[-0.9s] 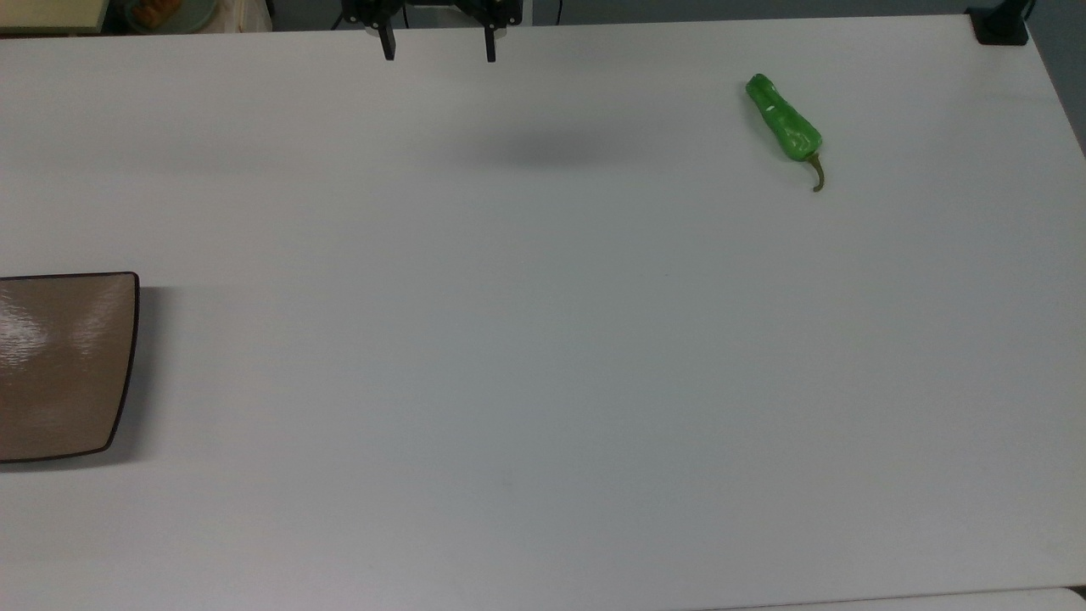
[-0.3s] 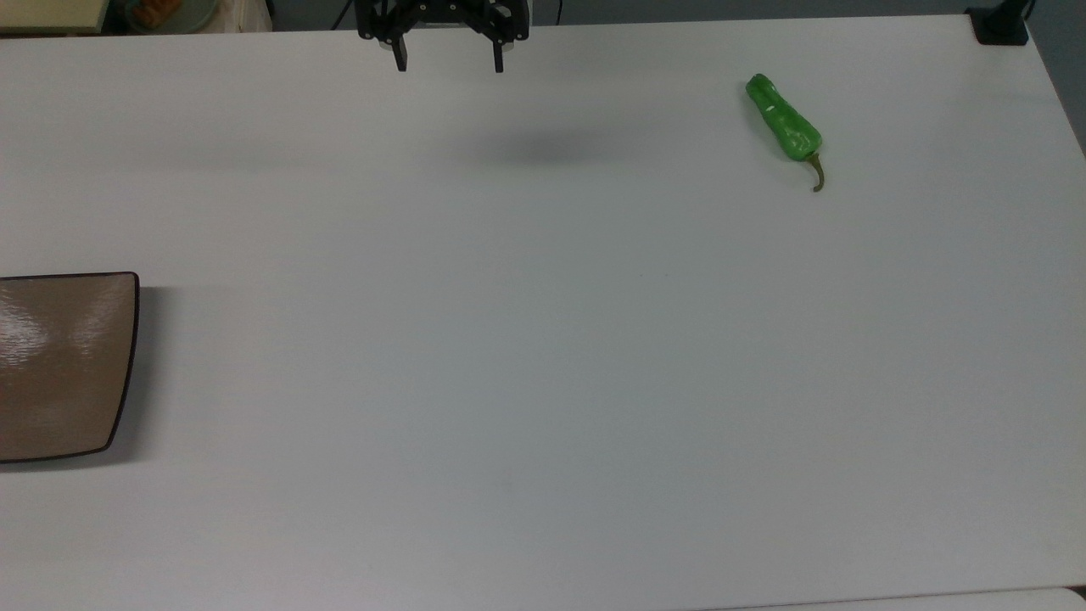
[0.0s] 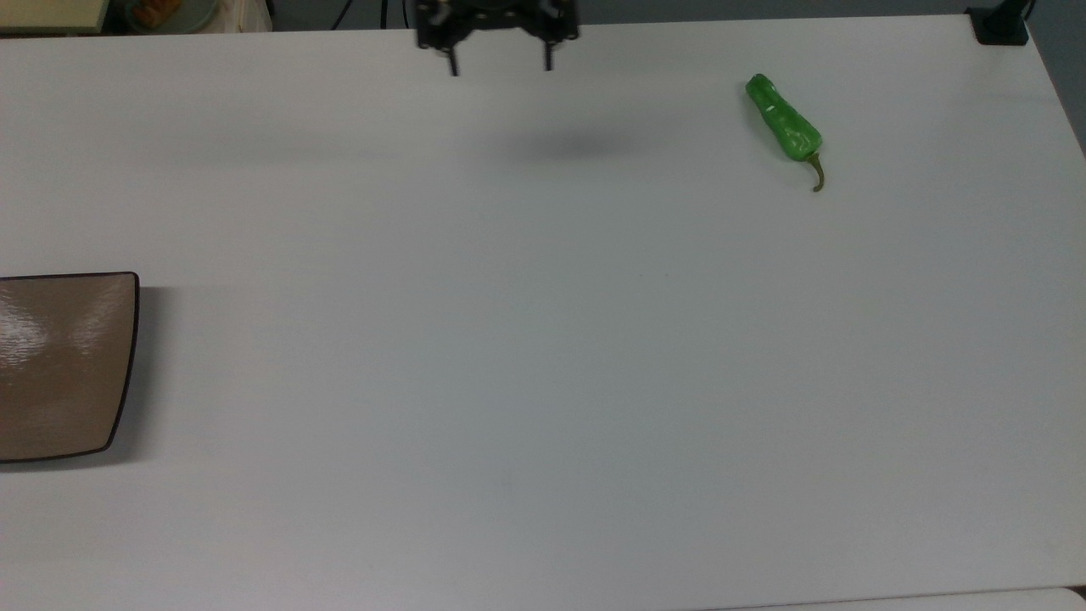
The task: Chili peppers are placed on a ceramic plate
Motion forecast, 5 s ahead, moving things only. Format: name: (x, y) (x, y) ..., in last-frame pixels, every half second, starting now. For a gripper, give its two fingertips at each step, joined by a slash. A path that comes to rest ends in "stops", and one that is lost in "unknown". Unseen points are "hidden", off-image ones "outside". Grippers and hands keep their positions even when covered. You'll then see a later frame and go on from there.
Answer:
green chili pepper: (787, 124) (787, 124) (787, 124) (787, 124) (787, 124) (788, 124) (774, 131) (717, 155) (602, 187) (458, 213) (350, 259)
gripper: (459, 70)/(544, 65) (622, 67)/(700, 44) (728, 63)/(797, 33) (747, 100)/(810, 69) (762, 119)/(822, 90) (770, 135)/(807, 117) (777, 137)/(800, 126) (701, 163)/(726, 153) (583, 198)/(610, 188) (437, 215)/(467, 207) (350, 250)/(383, 245)

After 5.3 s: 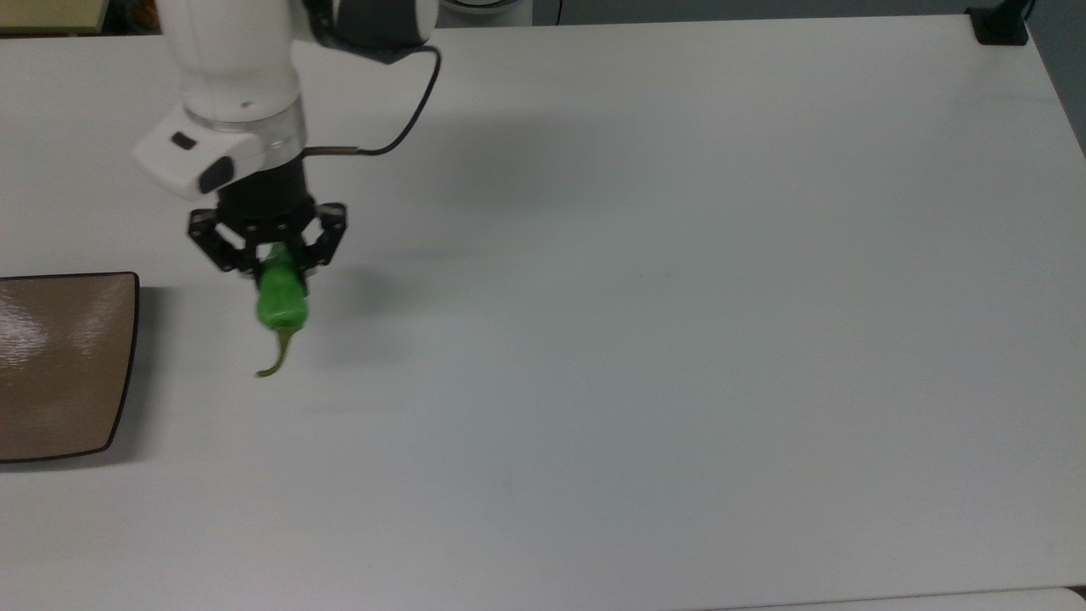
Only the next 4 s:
green chili pepper: (282, 290) (134, 327) (60, 349) (45, 375) (16, 380) (57, 374) stops
gripper: (264, 294)/(299, 292) (120, 323)/(157, 327) (46, 337)/(83, 345) (14, 320)/(102, 340) (50, 318)/(139, 337) (164, 234)/(247, 240) (253, 159)/(336, 168) (348, 66)/(440, 68) (387, 60)/(477, 69)

